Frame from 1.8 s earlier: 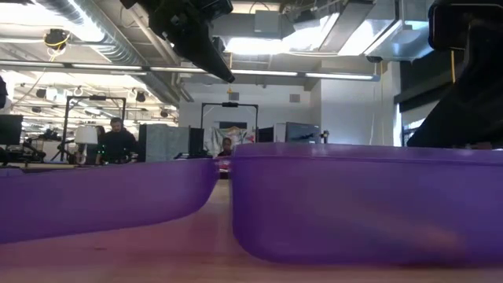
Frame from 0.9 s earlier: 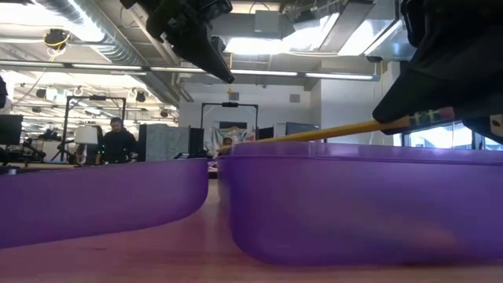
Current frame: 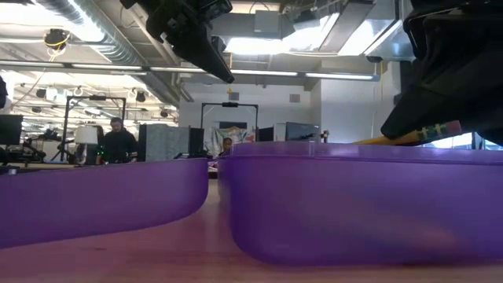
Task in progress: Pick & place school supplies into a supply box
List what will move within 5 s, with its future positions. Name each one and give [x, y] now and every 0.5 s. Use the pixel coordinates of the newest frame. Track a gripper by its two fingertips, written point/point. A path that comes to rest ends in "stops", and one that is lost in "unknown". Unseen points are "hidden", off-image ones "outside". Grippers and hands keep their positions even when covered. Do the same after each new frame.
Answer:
robot's left gripper: [233, 81]/[229, 80] [233, 82]/[229, 80] [214, 99]/[213, 98] [203, 105]/[203, 104] [211, 100]/[214, 98] [210, 103]/[216, 97] [185, 115]/[195, 113] [138, 127]/[152, 131] [124, 151]/[137, 158] [115, 169]/[131, 175] [115, 175]/[130, 179]
robot's right gripper: [389, 129]/[393, 137] [390, 129]/[398, 144] [422, 89]/[428, 99] [426, 122]/[429, 126] [384, 100]/[381, 106] [367, 105]/[365, 110] stops

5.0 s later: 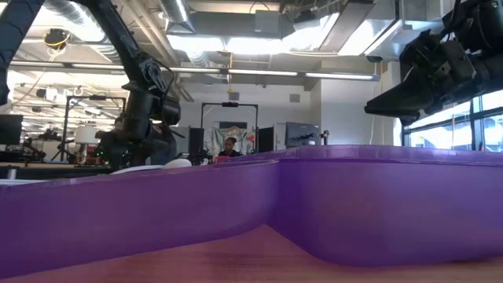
black pen: hidden hidden hidden hidden hidden [156, 145] [229, 84] [310, 73] [350, 69] [362, 106] hidden
robot's left gripper: [115, 175]/[130, 179] [121, 177]/[130, 178] [129, 178]/[132, 179] [130, 178]/[131, 178] [139, 164]/[140, 164] [186, 136]/[187, 136] [255, 66]/[255, 65] [354, 27]/[354, 26] [398, 45]/[396, 46] [398, 101]/[396, 103] [395, 117]/[393, 119]
robot's right gripper: [368, 102]/[365, 106] [368, 103]/[366, 107] [368, 103]/[366, 107] [368, 103]/[366, 107] [368, 103]/[366, 107] [366, 102]/[364, 106] [370, 118]/[368, 121] [377, 136]/[375, 138] [387, 156]/[385, 157] stops

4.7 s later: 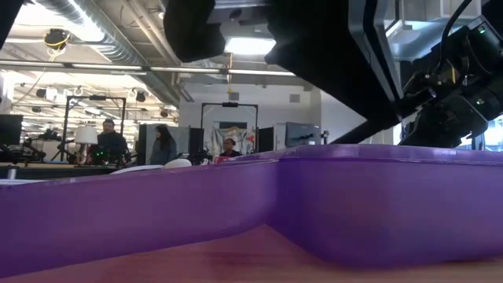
translucent purple supply box: [264, 208] [264, 208] [264, 208] [264, 208] [264, 208] [264, 208] [268, 204] [275, 199] stops
robot's left gripper: [395, 117]/[393, 119] [397, 115]/[393, 120] [390, 111]/[386, 118] outside outside outside outside outside [9, 157]/outside outside [69, 20]/outside
robot's right gripper: [387, 156]/[386, 157] [388, 157]/[386, 158] [388, 157]/[386, 158] [388, 157]/[386, 158] [391, 158]/[389, 159] [391, 158]/[389, 159] [391, 158]/[389, 160] [391, 158]/[389, 160] [391, 158]/[389, 160] [387, 153]/[385, 154] [395, 124]/[389, 130]

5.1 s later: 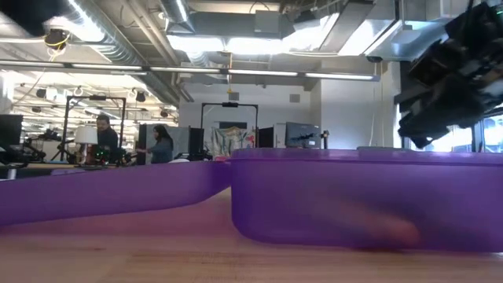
robot's left gripper: [44, 36]/[52, 20] outside [51, 94]/[51, 95] [91, 59]/[91, 59] [98, 110]/[98, 110] [94, 121]/[95, 121] [91, 123]/[103, 118] [84, 124]/[113, 111] [59, 165]/[86, 160] [64, 166]/[80, 163] [65, 188]/[79, 187]
robot's right gripper: [407, 123]/[399, 129] [470, 160]/[458, 165] [472, 188]/[457, 189] [455, 215]/[440, 212] stops

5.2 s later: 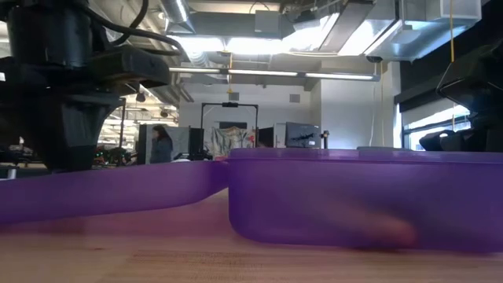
translucent purple supply box: [270, 197] [280, 204] [299, 204] [307, 172] [314, 140] [295, 182] [275, 184] [290, 175] [280, 173] [254, 171] [223, 175]
robot's left gripper: [75, 187]/[83, 186] [81, 186]/[82, 186] [94, 169]/[95, 169] [125, 135]/[125, 135] [165, 120]/[165, 120] [157, 126]/[157, 126] [166, 128]/[166, 128] [202, 105]/[202, 105] [213, 97]/[213, 97] [225, 93]/[226, 93] [233, 82]/[233, 82]
robot's right gripper: [451, 213]/[437, 210] [451, 208]/[436, 206] [455, 206]/[439, 204] [463, 206]/[445, 204] [476, 208]/[455, 207] outside [422, 171]/[415, 170] [411, 184]/[404, 184] [411, 173]/[401, 177] [419, 193]/[404, 196] [409, 199]/[393, 202]

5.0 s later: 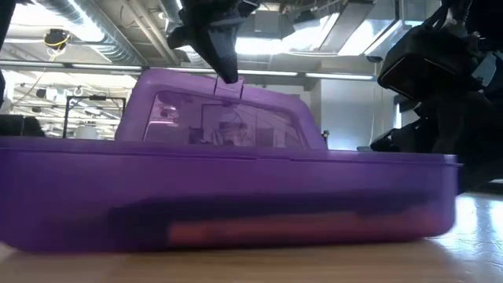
translucent purple supply box: [223, 175] [224, 179] [240, 181] [247, 159] [251, 145] [251, 143] [251, 142] [251, 138] [251, 131] [251, 116] [251, 134]
robot's left gripper: [233, 82]/[233, 82] [232, 68]/[232, 68] [256, 28]/[256, 27] [255, 32]/[256, 32] [259, 37]/[259, 37] outside outside outside [283, 10]/[284, 10] [288, 19]/[288, 19] [288, 21]/[288, 20]
robot's right gripper: [409, 199]/[393, 202] [406, 198]/[392, 201] [397, 197]/[385, 200] [385, 204]/[375, 206] [392, 210]/[383, 211] [395, 151]/[381, 148] [366, 79]/[353, 77] [372, 76]/[358, 75] [365, 78]/[352, 76] [364, 77]/[351, 75] [354, 88]/[343, 83]

